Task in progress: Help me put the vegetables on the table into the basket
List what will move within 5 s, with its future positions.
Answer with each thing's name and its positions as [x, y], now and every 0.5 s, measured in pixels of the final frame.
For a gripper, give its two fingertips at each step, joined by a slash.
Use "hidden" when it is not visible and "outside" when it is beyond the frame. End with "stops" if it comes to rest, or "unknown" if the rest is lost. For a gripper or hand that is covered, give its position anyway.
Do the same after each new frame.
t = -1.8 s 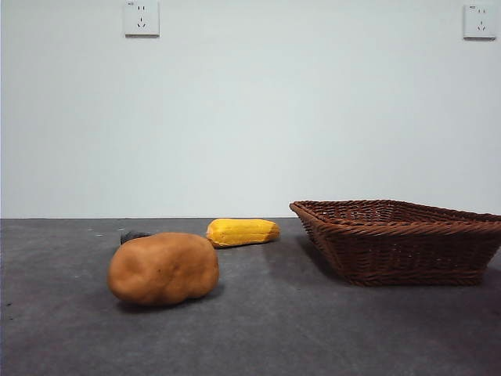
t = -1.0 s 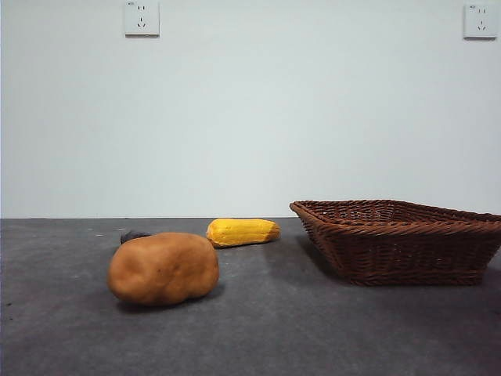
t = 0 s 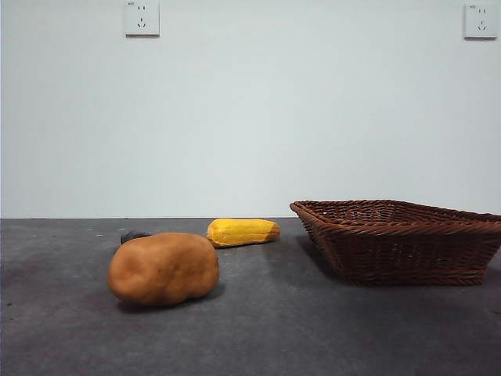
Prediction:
brown wicker basket: [398, 242] [398, 242] [398, 242] [398, 242] [398, 242] [404, 227] [418, 168] [432, 101] [439, 94] [448, 96] [450, 109]
yellow corn cob: [243, 233] [243, 233] [243, 233] [243, 233] [243, 233] [243, 233] [243, 233] [243, 233] [243, 233] [247, 207] [279, 117]
left black gripper: outside outside outside [28, 130]/[34, 125] [34, 149]/[41, 144] [74, 139]/[82, 134] [151, 151]/[176, 146] [199, 211]/[237, 213] [212, 222]/[242, 229] [224, 204]/[251, 209] [249, 117]/[286, 113]
right black gripper: outside outside outside [435, 164]/[494, 185] [416, 215]/[464, 229] [444, 210]/[456, 211] [471, 143]/[482, 144] [499, 72]/[499, 74] outside outside outside

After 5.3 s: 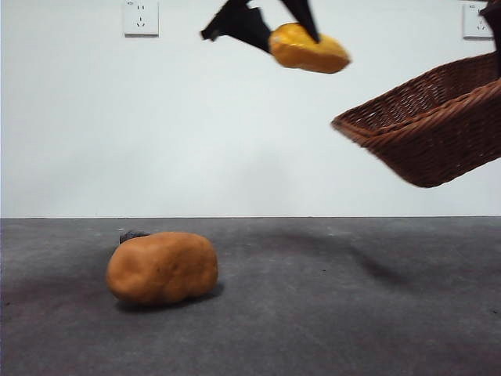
brown wicker basket: [443, 117] [402, 101] [383, 89] [389, 105] [391, 107] [396, 103] [401, 106] [392, 106] [340, 98] [326, 98] [370, 118]
yellow corn cob: [309, 49] [337, 46] hidden hidden hidden hidden hidden hidden hidden hidden [312, 137]
brown potato: [163, 269] [163, 269] [163, 269] [163, 269] [163, 269] [163, 269] [163, 269] [228, 21] [276, 33] [289, 86] [340, 115]
left black gripper: [274, 52]/[318, 42] [298, 61]/[347, 48] [280, 77]/[343, 59] outside [124, 183]/[171, 183] [159, 243]/[204, 260] [145, 269]/[185, 298] [195, 42]/[261, 20] [244, 56]/[312, 27] [227, 75]/[301, 42] [147, 109]/[221, 89]
right black gripper: [499, 90]/[499, 92] [455, 80]/[465, 81] [438, 70]/[448, 71] [438, 82]/[448, 83] [437, 84]/[447, 85] [445, 85]/[455, 85] [449, 86]/[459, 87] [437, 84]/[447, 85] [376, 75]/[387, 76] [365, 72]/[375, 73] [406, 88]/[416, 89]

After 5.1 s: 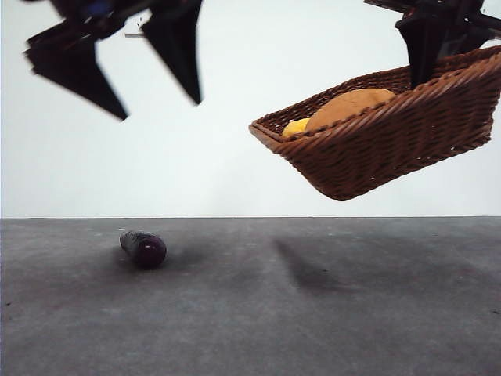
brown wicker basket: [382, 123] [387, 125] [389, 126] [393, 126] [395, 125] [376, 107] [326, 84] [329, 99] [363, 169] [393, 230] [400, 242]
yellow corn cob: [312, 137] [315, 138] [317, 139] [319, 140] [321, 141] hidden hidden hidden [317, 206] [334, 218] [344, 226]
brown potato: [354, 123] [364, 124] [370, 124] [376, 123] [380, 121] [351, 103] [292, 71] [293, 85] [332, 158] [372, 220] [385, 232]
dark purple eggplant: [143, 250] [143, 250] [143, 250] [143, 250] [146, 242] [194, 120] [257, 29] hidden hidden hidden hidden
left black gripper: [124, 118]/[198, 103] [81, 224]/[154, 208] [103, 233]/[173, 217] [99, 253]/[173, 236] [116, 251]/[170, 241] [174, 125]/[211, 119] [233, 39]/[277, 27] outside outside outside outside
right black gripper: [417, 93]/[428, 93] [422, 96]/[433, 96] [424, 99]/[435, 99] [428, 99]/[439, 99] [431, 98]/[442, 98] [417, 85]/[428, 86] [373, 63]/[384, 64] [369, 76]/[380, 76] [397, 145]/[407, 146] [431, 211]/[441, 212] [428, 200]/[462, 211]

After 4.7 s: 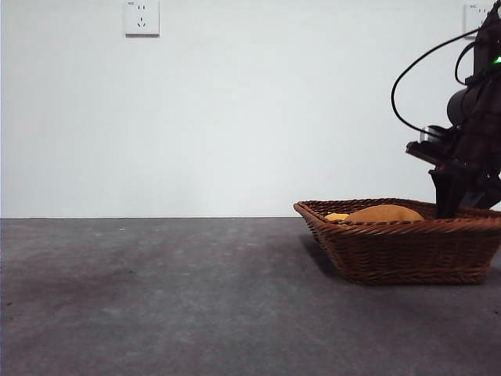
right black gripper: [441, 226]/[452, 227] [419, 183]/[468, 201] outside outside outside [498, 13]/[499, 35] [472, 31]/[499, 50] [457, 31]/[499, 48] stops

